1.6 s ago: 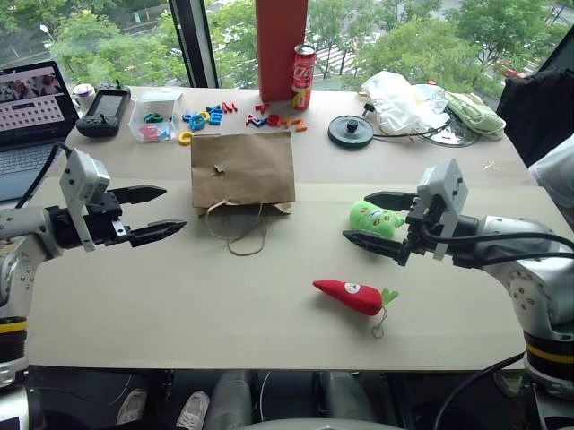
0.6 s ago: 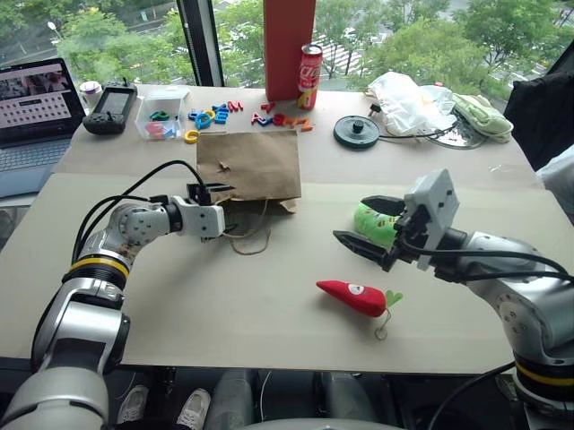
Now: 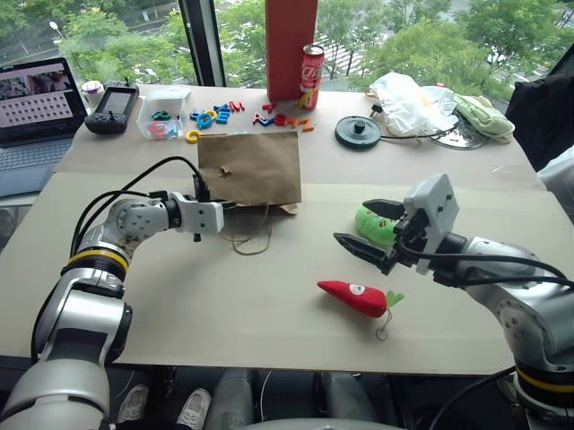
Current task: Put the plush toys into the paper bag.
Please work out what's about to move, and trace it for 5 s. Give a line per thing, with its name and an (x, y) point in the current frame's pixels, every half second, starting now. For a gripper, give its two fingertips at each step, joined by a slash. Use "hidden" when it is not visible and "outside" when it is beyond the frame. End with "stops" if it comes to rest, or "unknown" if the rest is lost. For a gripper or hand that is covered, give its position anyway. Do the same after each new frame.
brown paper bag: (248, 174) (259, 184) (267, 192) (270, 193) (272, 192) (271, 190) stops
green plush toy: (377, 221) (377, 221) (377, 221) (377, 221) (373, 221) (371, 221) (370, 222) (369, 222) (370, 209) (365, 182) (316, 187)
left gripper: (237, 202)/(237, 206) (252, 195)/(252, 199) (263, 188)/(263, 193) (265, 178)/(266, 182) (266, 158)/(268, 162) (265, 151)/(266, 155) (264, 156)/(265, 160) (264, 159)/(264, 164) (264, 159)/(264, 164) (264, 159)/(264, 164) (272, 162)/(272, 167)
right gripper: (361, 203)/(333, 234) (355, 208)/(327, 236) (335, 209)/(315, 231) (294, 212)/(290, 219) (283, 223)/(280, 229) (304, 225)/(299, 233) (343, 220)/(335, 233) (374, 214)/(363, 230) (376, 201)/(367, 215) (373, 181)/(364, 191) (323, 182)/(314, 193)

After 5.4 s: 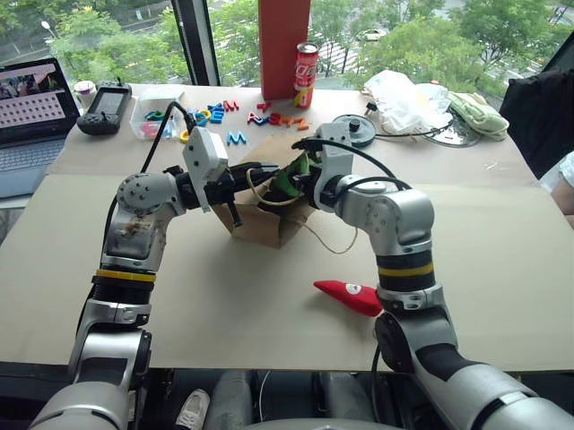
brown paper bag: (269, 189) (268, 190) (273, 186) (271, 188) (271, 188) (271, 188) (263, 188) (250, 190) stops
green plush toy: (293, 178) (281, 183) (271, 185) (270, 187) (270, 187) (270, 187) (268, 187) hidden hidden hidden hidden
red carrot plush toy: (356, 297) (356, 297) (356, 297) (356, 297) (350, 285) (340, 229) (296, 192) (269, 200) stops
right gripper: (295, 169)/(288, 178) (289, 159)/(277, 174) (372, 215)/(344, 234) (378, 294)/(366, 324) (366, 286)/(361, 297) (356, 232)/(350, 243) (302, 191)/(296, 202) (260, 192)/(255, 212) (274, 191)/(269, 223) (298, 198)/(289, 228) (301, 210)/(295, 233)

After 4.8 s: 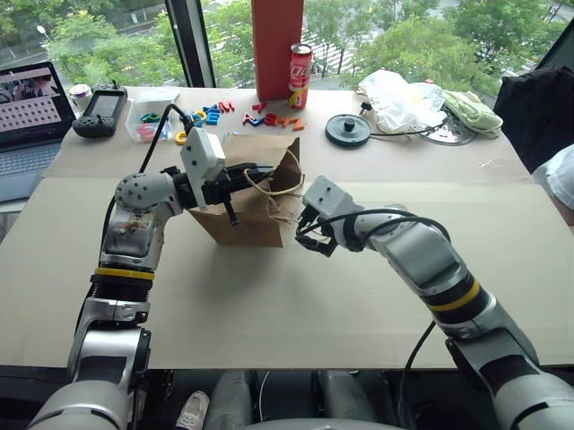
brown paper bag: (249, 190) (251, 188) (270, 179) (275, 181) (281, 183) (284, 184) (285, 184) (286, 184) (281, 182) (276, 178) (278, 183)
red carrot plush toy: (270, 202) (270, 202) (286, 188) (287, 189) (287, 191) (288, 192) (288, 192) (288, 192) hidden hidden hidden
left gripper: (274, 167)/(274, 171) (274, 167)/(274, 171) (283, 154)/(283, 159) (265, 151)/(275, 162) (247, 147)/(266, 165) (232, 147)/(257, 167) (230, 168)/(253, 187) (227, 188)/(250, 207) (237, 195)/(258, 218) (248, 193)/(270, 212) (256, 192)/(264, 197)
right gripper: (302, 209)/(295, 237) (299, 212)/(294, 226) (321, 190)/(317, 197) (320, 172)/(305, 186) (319, 154)/(293, 175) (326, 140)/(293, 167) (317, 164)/(297, 181) (307, 189)/(301, 196) (289, 191)/(285, 196) (274, 188)/(270, 194) (281, 189)/(278, 194)

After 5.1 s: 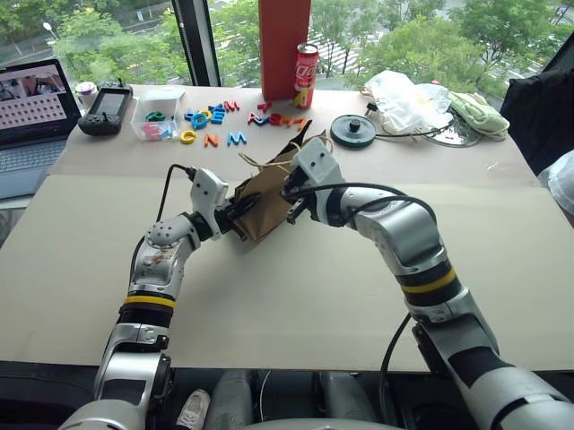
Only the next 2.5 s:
brown paper bag: (278, 185) (277, 181) (284, 219) (291, 250) stops
left gripper: (257, 192)/(262, 194) (257, 190)/(261, 192) (258, 217)/(260, 221) (260, 239)/(261, 244) (247, 223)/(252, 255) (210, 197)/(213, 230)
right gripper: (283, 189)/(280, 194) (299, 201)/(295, 205) (353, 201)/(351, 205) (396, 206)/(396, 208) (394, 213)/(393, 216) (392, 212)/(391, 215)

